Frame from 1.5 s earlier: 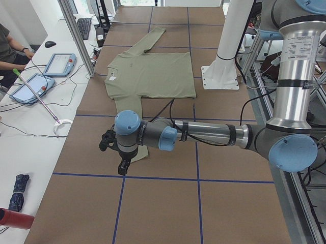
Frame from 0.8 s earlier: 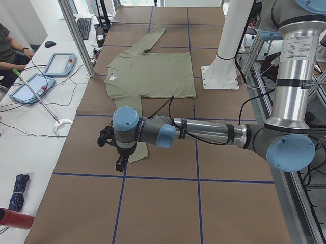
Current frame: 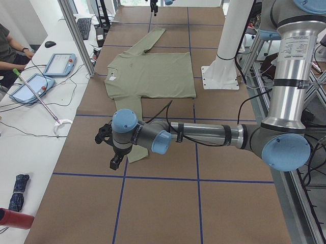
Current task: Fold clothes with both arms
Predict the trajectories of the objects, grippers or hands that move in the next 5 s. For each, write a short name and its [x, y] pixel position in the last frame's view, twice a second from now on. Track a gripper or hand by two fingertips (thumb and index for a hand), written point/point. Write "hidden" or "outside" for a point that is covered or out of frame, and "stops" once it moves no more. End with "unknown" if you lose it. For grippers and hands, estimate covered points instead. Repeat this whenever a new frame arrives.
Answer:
robot's right gripper: [155, 17]/[153, 13] [157, 22]/[155, 19] [159, 27]/[157, 23] [160, 29]/[158, 26] [161, 30]/[159, 26] [161, 30]/[159, 27] [161, 30]/[160, 29] [160, 29]/[160, 29] [157, 29]/[157, 29] [145, 30]/[145, 30] [137, 37]/[137, 37]

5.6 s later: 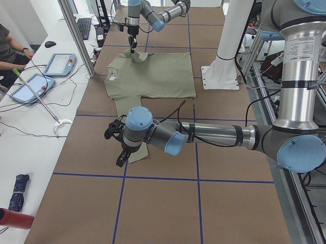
robot's left gripper: [122, 163]/[132, 148] [122, 163]/[132, 148] [122, 163]/[132, 148] [122, 163]/[132, 148] [121, 163]/[132, 148] [122, 162]/[130, 146] [129, 156]/[133, 140] [141, 156]/[141, 142] [139, 162]/[138, 148] [135, 162]/[134, 149] [136, 164]/[135, 150]
robot's right gripper: [132, 53]/[132, 53] [136, 71]/[136, 70] [142, 78]/[142, 78] [141, 80]/[141, 79] [146, 85]/[144, 81] [146, 80]/[143, 73] [143, 56]/[143, 50] [145, 39]/[145, 33] [149, 30]/[148, 24] [150, 27]/[148, 22] [150, 27]/[148, 22]

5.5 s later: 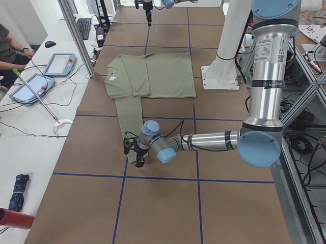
olive green long-sleeve shirt: [145, 85] [145, 85] [145, 85] [145, 85] [145, 85] [145, 85] [146, 83] [147, 82] [147, 80] [148, 78] [149, 76]
robot's left gripper: [137, 166]/[136, 152] [137, 165]/[136, 153] [137, 164]/[136, 153] [138, 164]/[137, 153] [137, 160]/[137, 156] [138, 154]/[138, 154] [138, 136]/[138, 135] [126, 106]/[126, 105] [125, 77]/[125, 76] [135, 51]/[135, 51] [150, 42]/[150, 41]
robot's right gripper: [150, 27]/[148, 22] [150, 27]/[148, 22] [150, 26]/[148, 21] [149, 25]/[148, 20] [149, 25]/[148, 20] [149, 24]/[148, 19] [151, 23]/[150, 18] [153, 23]/[152, 18] [155, 20]/[154, 15] stops

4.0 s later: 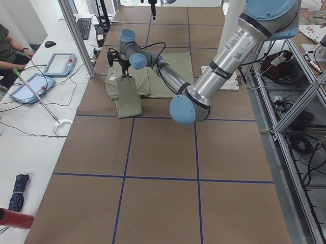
hand on the right: [33, 54]/[35, 58] [33, 54]/[35, 58] [33, 54]/[35, 58] [33, 54]/[35, 58] [33, 54]/[35, 58] [33, 54]/[35, 58] [33, 54]/[35, 58] [33, 54]/[35, 58] [27, 47]/[28, 49] [15, 35]/[18, 34] [8, 25]/[11, 24]
robot's left gripper: [124, 78]/[124, 77] [135, 52]/[135, 52] [150, 42]/[149, 41] [151, 44]/[151, 44] [156, 46]/[156, 45] [161, 52]/[158, 44] [156, 58]/[154, 48] [158, 68]/[157, 57] [162, 71]/[163, 60] stops
robot's right gripper: [155, 20]/[154, 15] [155, 20]/[154, 15] [156, 20]/[155, 15] [156, 20]/[155, 15] [156, 20]/[155, 15] [154, 19]/[154, 14] [156, 20]/[155, 15] [163, 31]/[163, 27] [177, 46]/[177, 41] [186, 53]/[186, 48] [188, 55]/[188, 49]

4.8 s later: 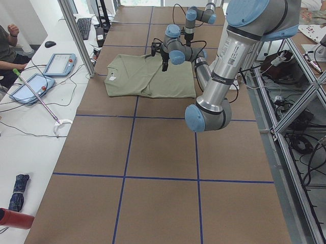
hand on the right: [9, 27]/[11, 25] [7, 23]/[10, 21] [5, 19]/[8, 17] [3, 17]/[6, 15] [2, 16]/[5, 14] [1, 16]/[3, 13] stops
hand on the left: [27, 65]/[27, 68] [21, 57]/[22, 60] [15, 49]/[17, 52] [14, 50]/[16, 52] [18, 58]/[19, 61] [22, 66]/[22, 69] stops
robot's left gripper: [163, 71]/[164, 60] [163, 71]/[164, 60] [163, 71]/[164, 60] [163, 70]/[163, 60] [163, 71]/[163, 60] [172, 82]/[171, 72] [191, 91]/[188, 82] [196, 95]/[193, 87] [193, 97]/[190, 89] stops

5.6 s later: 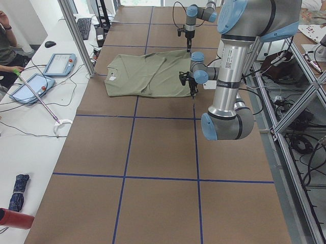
olive green long-sleeve shirt: [151, 75] [151, 74] [156, 74] [159, 73] [157, 74] [155, 75] [152, 75] [149, 75] [146, 75] stops
hand on the right: [0, 15]/[1, 12] [11, 25]/[16, 28] [8, 26]/[12, 26] [5, 25]/[7, 22] [3, 22]/[4, 20] [0, 19]/[2, 17] [9, 29]/[9, 28] [20, 42]/[20, 44] [30, 54]/[31, 58] stops
hand on the left: [22, 68]/[22, 71] [7, 42]/[9, 44] outside outside outside outside outside outside [27, 64]/[27, 67] stops
robot's left gripper: [192, 96]/[191, 94] [192, 93]/[192, 93] [196, 88]/[196, 88] [207, 82]/[207, 82] [204, 81]/[204, 81] [182, 77]/[182, 77] [167, 78]/[167, 78] [148, 81]/[148, 81] [138, 90]/[138, 90] [133, 93]/[133, 93] [129, 95]/[129, 94]
robot's right gripper: [188, 53]/[188, 52] [188, 52]/[188, 52] [190, 49]/[190, 49] [198, 44]/[198, 43] [194, 40]/[194, 40] [173, 40]/[173, 40] [157, 40]/[157, 40] [142, 42]/[143, 42] [138, 45]/[138, 45] [135, 49]/[135, 49] [133, 50]/[133, 49]

